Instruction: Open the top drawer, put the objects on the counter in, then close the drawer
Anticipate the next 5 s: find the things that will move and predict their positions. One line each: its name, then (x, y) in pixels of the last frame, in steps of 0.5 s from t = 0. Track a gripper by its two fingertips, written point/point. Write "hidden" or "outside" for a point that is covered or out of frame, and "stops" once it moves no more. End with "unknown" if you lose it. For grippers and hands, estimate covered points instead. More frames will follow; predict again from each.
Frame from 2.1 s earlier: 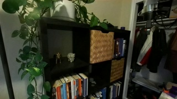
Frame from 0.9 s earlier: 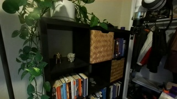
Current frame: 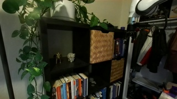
gripper: (132, 43)/(125, 44) (129, 42)/(120, 42) (125, 39)/(116, 37) (117, 38)/(109, 34) (114, 39)/(107, 34) (113, 39)/(106, 34) (112, 37)/(105, 33) (111, 36)/(104, 31) (110, 39)/(103, 33) (110, 39)/(103, 33) (112, 39)/(105, 34)

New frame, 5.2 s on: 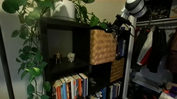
gripper: (113, 38)/(106, 34) (115, 38)/(107, 34) (116, 37)/(108, 33) (114, 34)/(107, 31) (113, 29)/(106, 26) (115, 27)/(109, 25) (115, 27)/(108, 25) (117, 25)/(111, 24) (118, 23)/(113, 22) (115, 25)/(111, 25) (112, 27)/(108, 26)

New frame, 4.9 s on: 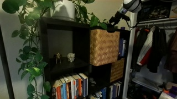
gripper: (113, 27)/(109, 26) (110, 28)/(107, 27) (109, 26)/(108, 26) (111, 23)/(111, 23) (113, 21)/(113, 21) (111, 28)/(111, 28) (108, 33)/(107, 33) (106, 32)/(105, 32) (109, 28)/(107, 27) (112, 24)/(109, 23) (112, 24)/(109, 24)

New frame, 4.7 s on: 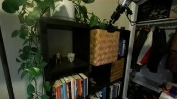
gripper: (113, 24)/(110, 23) (112, 25)/(108, 25) (111, 27)/(107, 27) (109, 27)/(107, 27) (108, 27)/(107, 27) (109, 27)/(109, 27) (110, 32)/(109, 32) (111, 30)/(109, 30) (114, 25)/(111, 25) (116, 23)/(112, 23) (114, 24)/(110, 24)

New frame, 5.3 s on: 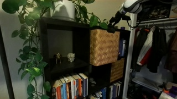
gripper: (113, 26)/(109, 26) (112, 27)/(108, 27) (109, 28)/(107, 28) (109, 28)/(108, 28) (108, 27)/(108, 27) (109, 23)/(108, 23) (109, 20)/(108, 20) (110, 23)/(110, 23) (109, 27)/(108, 27) (107, 30)/(106, 30) (109, 26)/(107, 26)

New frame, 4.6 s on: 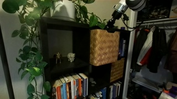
gripper: (107, 30)/(106, 30) (110, 25)/(108, 25) (114, 22)/(110, 22) (112, 25)/(107, 25) (109, 26)/(106, 26) (108, 26)/(108, 26) (110, 25)/(110, 25) (111, 32)/(110, 32) (110, 30)/(108, 30) (114, 26)/(111, 25) (117, 29)/(113, 27)

